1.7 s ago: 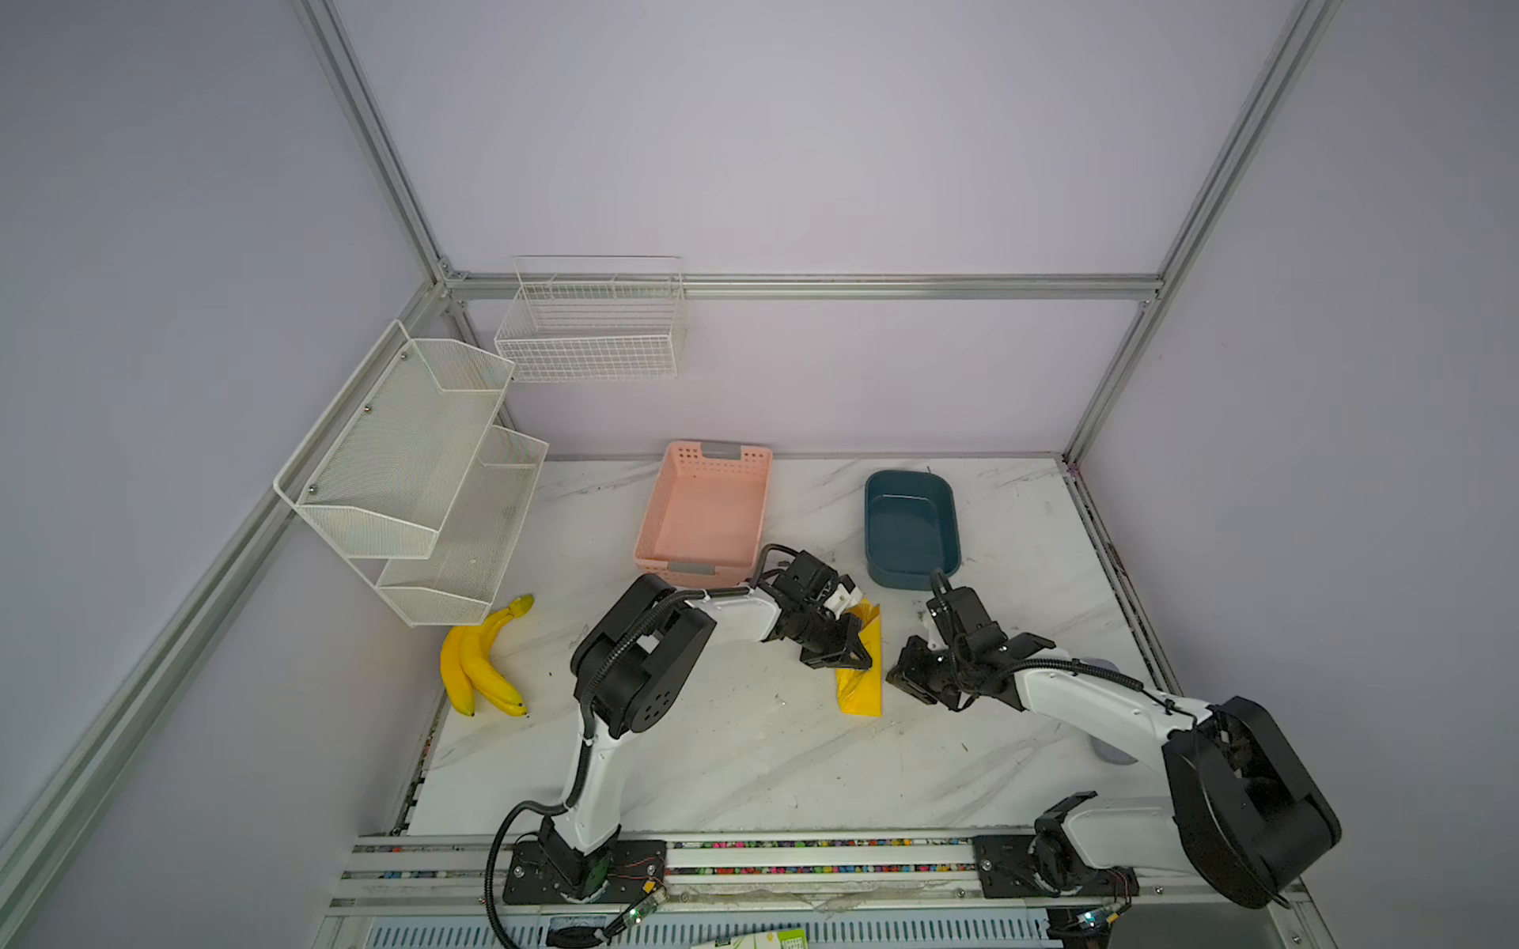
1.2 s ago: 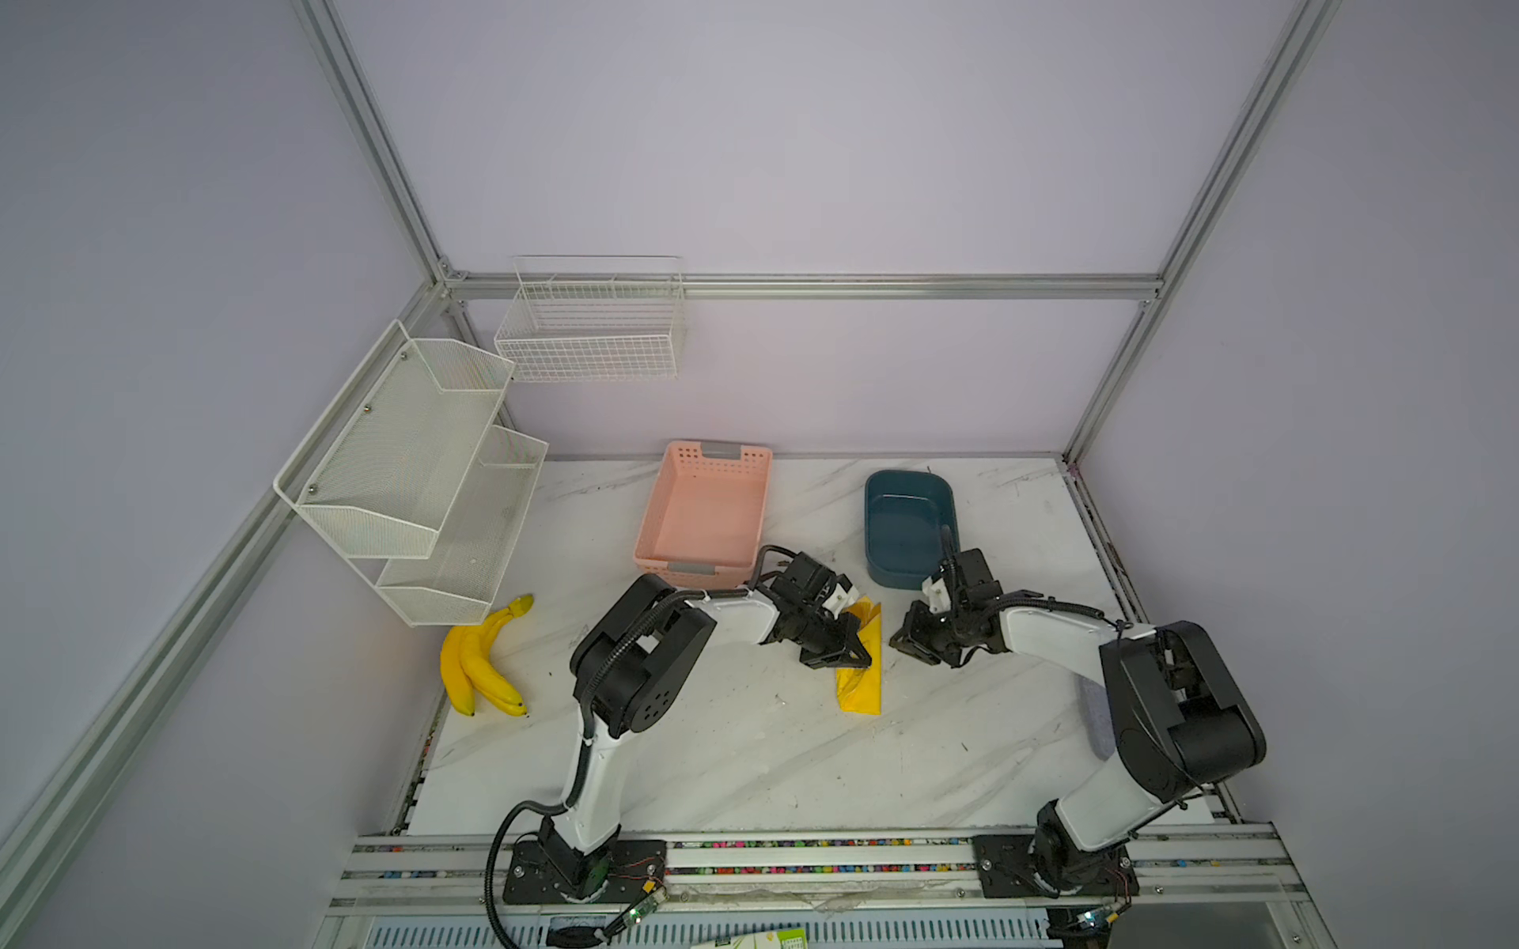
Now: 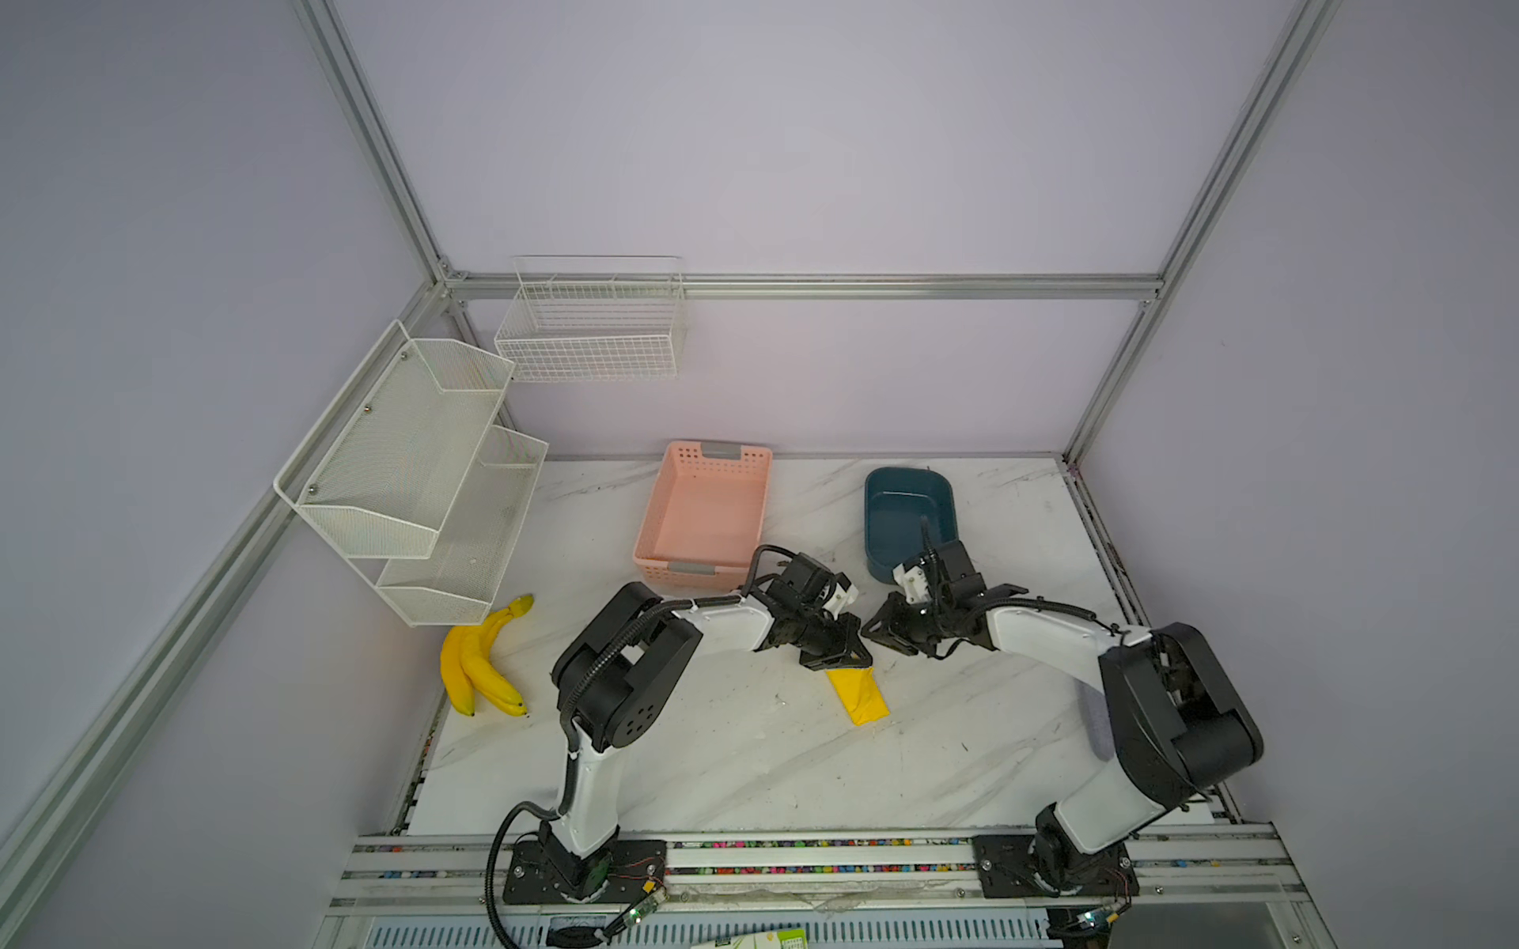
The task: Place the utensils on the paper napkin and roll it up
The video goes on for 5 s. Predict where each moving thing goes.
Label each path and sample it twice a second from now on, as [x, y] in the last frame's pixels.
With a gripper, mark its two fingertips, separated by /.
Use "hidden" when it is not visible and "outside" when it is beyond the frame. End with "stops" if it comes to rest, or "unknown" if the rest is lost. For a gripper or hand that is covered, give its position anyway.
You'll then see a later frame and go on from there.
robot's right gripper: [862, 632]/[871, 637] [888, 694]/[892, 698] [877, 712]/[879, 715] [871, 709]/[873, 711] [867, 713]/[868, 714] [865, 713]/[866, 714] [863, 713]/[864, 714] [862, 713]/[863, 714] [864, 711]/[868, 715] [881, 691]/[890, 698] [879, 687]/[897, 700]

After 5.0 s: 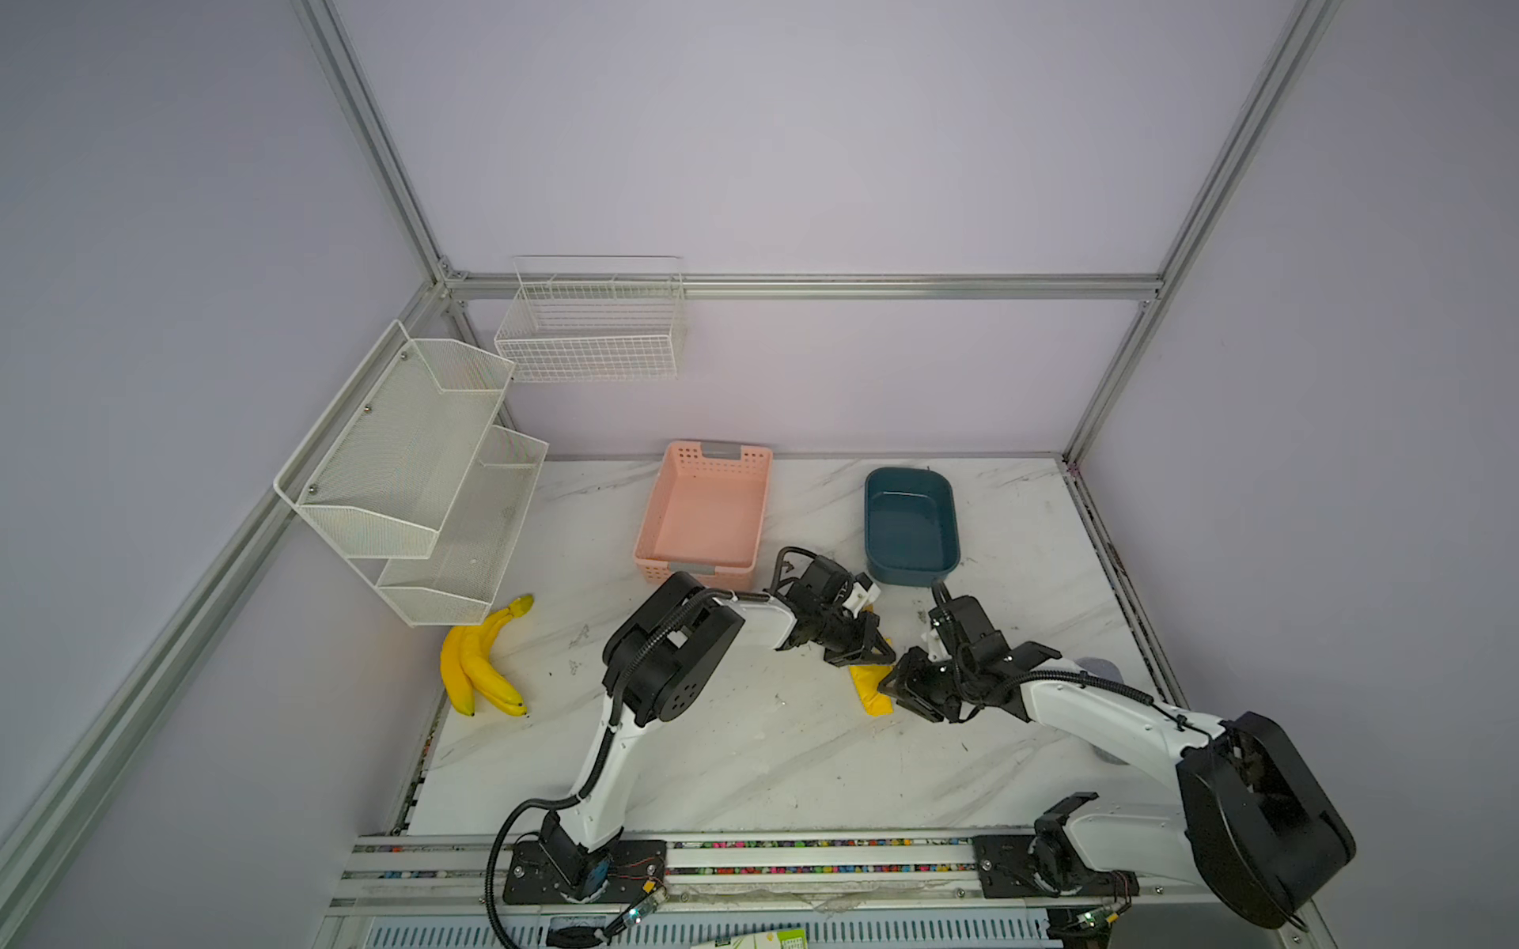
robot's left gripper: [894, 660]/[895, 660] [893, 660]/[895, 659] [868, 638]/[877, 637] [863, 622]/[866, 622] [874, 627]/[876, 627] [867, 631]/[868, 631] [866, 631]/[867, 631] [866, 631]/[867, 631] [868, 614]/[874, 614] [877, 679]/[880, 680] [876, 684]/[878, 684]
robot's right gripper: [879, 687]/[896, 700] [880, 690]/[881, 690] [881, 697]/[882, 698] [881, 699]/[881, 699] [881, 699]/[881, 699] [881, 701]/[882, 702] [887, 699]/[887, 699] [898, 722]/[898, 722] [896, 722]/[897, 723] [896, 722]/[897, 723] [896, 700]/[906, 707]

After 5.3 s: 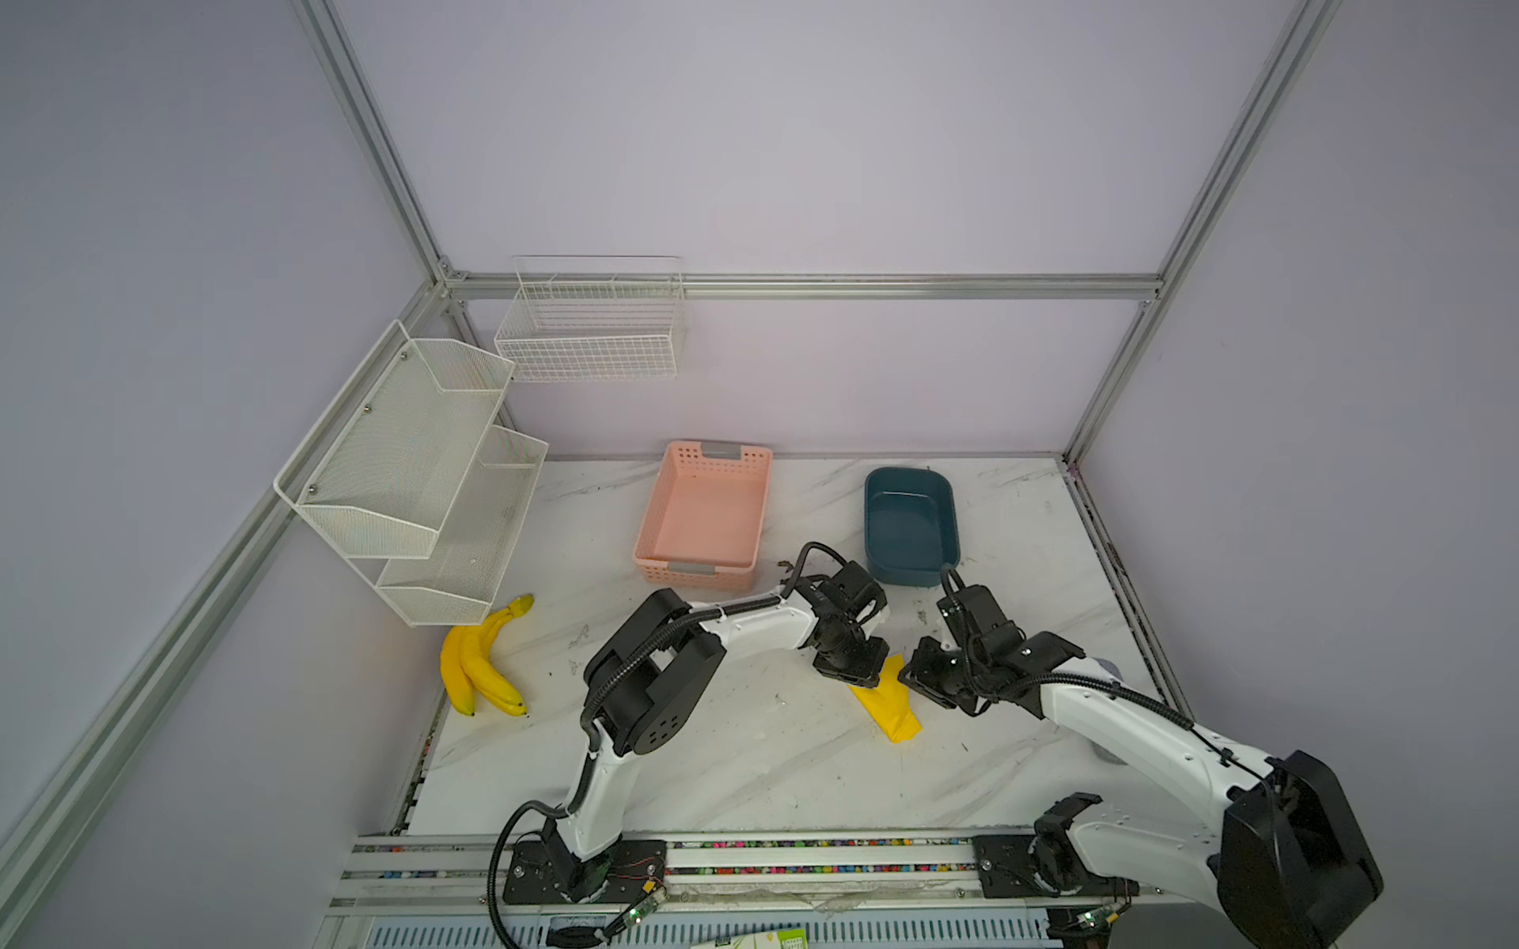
robot's left gripper: [876, 683]/[878, 684] [876, 683]/[878, 683] [878, 682]/[879, 682] [876, 680]/[878, 680] [863, 658]/[866, 658] [826, 646]/[839, 646] [818, 684]/[840, 676] [837, 686]/[856, 673] [847, 691]/[867, 680] stops
robot's right gripper: [899, 677]/[911, 684] [891, 672]/[897, 674] [885, 686]/[897, 689] [881, 686]/[897, 689] [878, 691]/[880, 692] [865, 695]/[866, 696] stops

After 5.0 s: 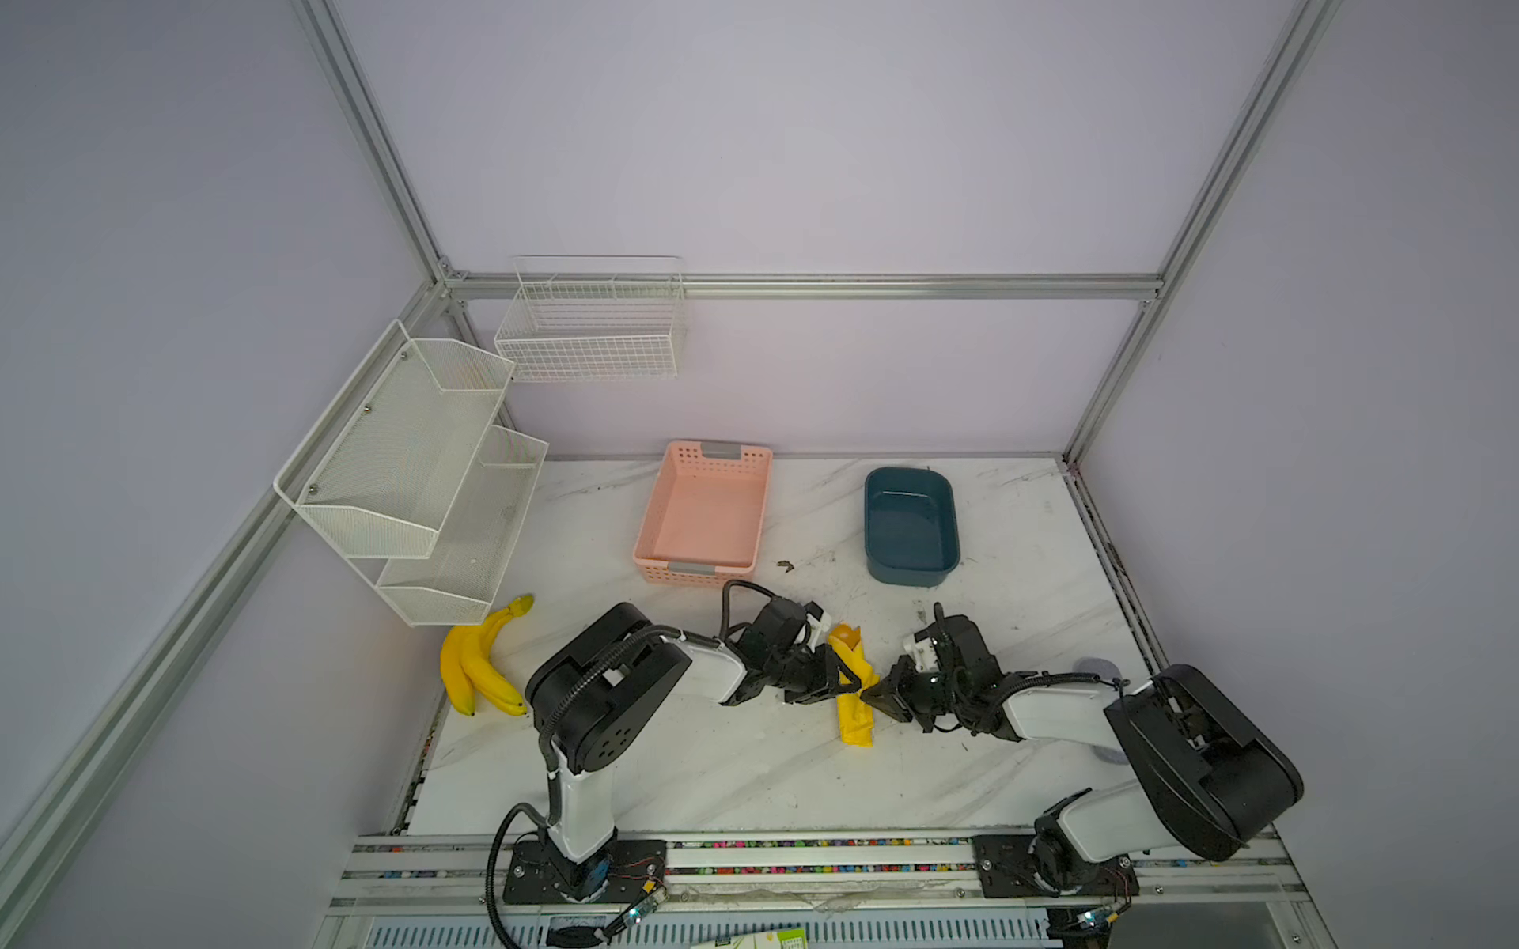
yellow paper napkin: [852, 688] [854, 688] [840, 655] [826, 539] [835, 439] stops
orange plastic spoon: [847, 676] [850, 676] [831, 641] [819, 527] [826, 427] stops
robot's left gripper: [850, 691]/[860, 688] [849, 690]/[855, 688] [829, 651]/[835, 650] [817, 543]/[821, 543] [830, 450]/[833, 453] [834, 446]/[836, 448] [831, 441]/[838, 448] [836, 434]/[843, 443] stops
robot's right gripper: [863, 698]/[864, 699] [867, 699]/[867, 699] [861, 630]/[866, 637] [863, 535]/[874, 541] [859, 492]/[870, 481] [848, 492]/[851, 477] [848, 487]/[848, 484] [847, 486]/[848, 484] [842, 486]/[842, 483] [859, 464]/[863, 451] [878, 433]/[878, 433]

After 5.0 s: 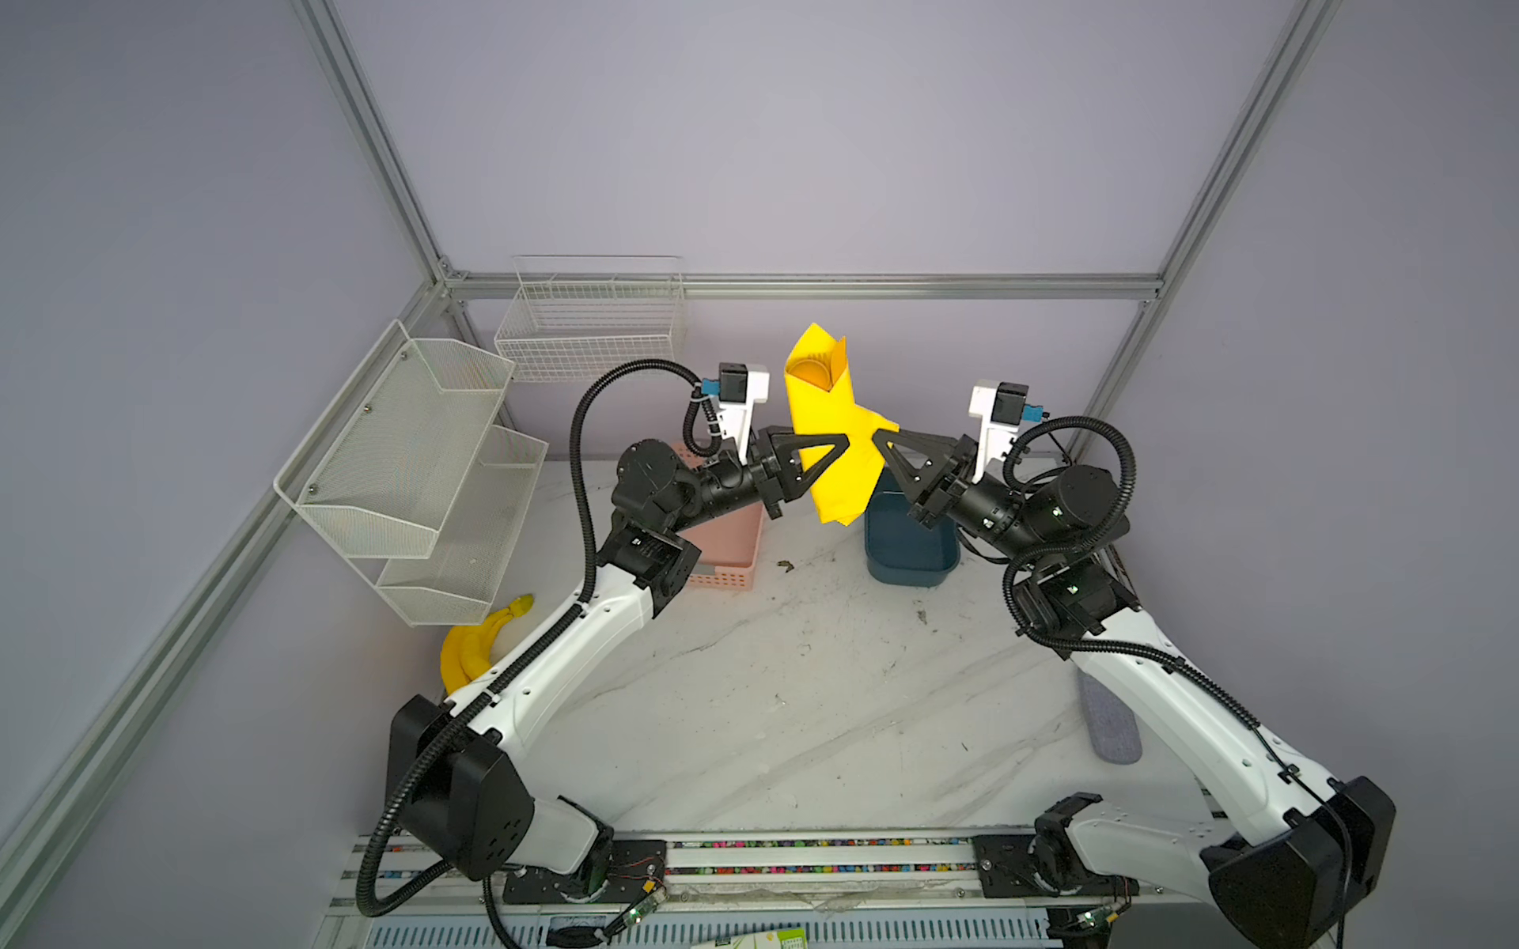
robot's right gripper: [878, 433]/[878, 433] [881, 432]/[882, 431] [877, 436]/[885, 430] [898, 438]/[903, 430] [859, 454]/[862, 447] [854, 465]/[858, 459] [852, 477]/[854, 475] [877, 476]/[879, 473] [863, 463]/[868, 452] stops

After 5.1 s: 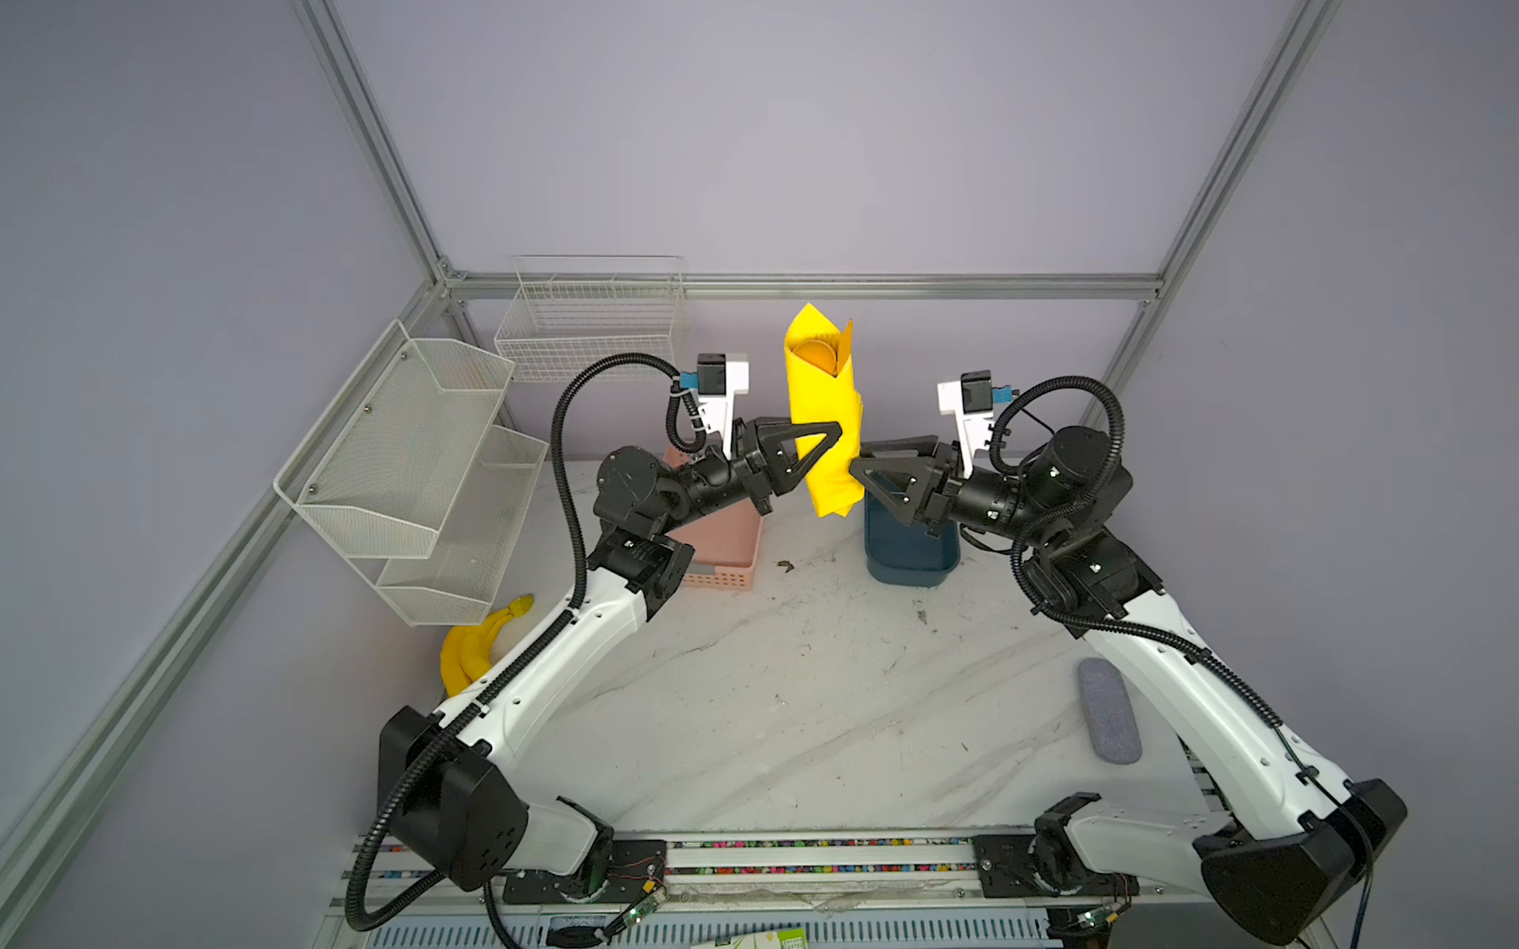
robot's right gripper: [852, 465]/[859, 451] [848, 468]/[852, 456] [876, 456]/[886, 443] [889, 441]/[906, 426] [876, 445]/[885, 430] [858, 454]/[866, 440] [846, 459]/[852, 447] [835, 467]/[839, 457] stops

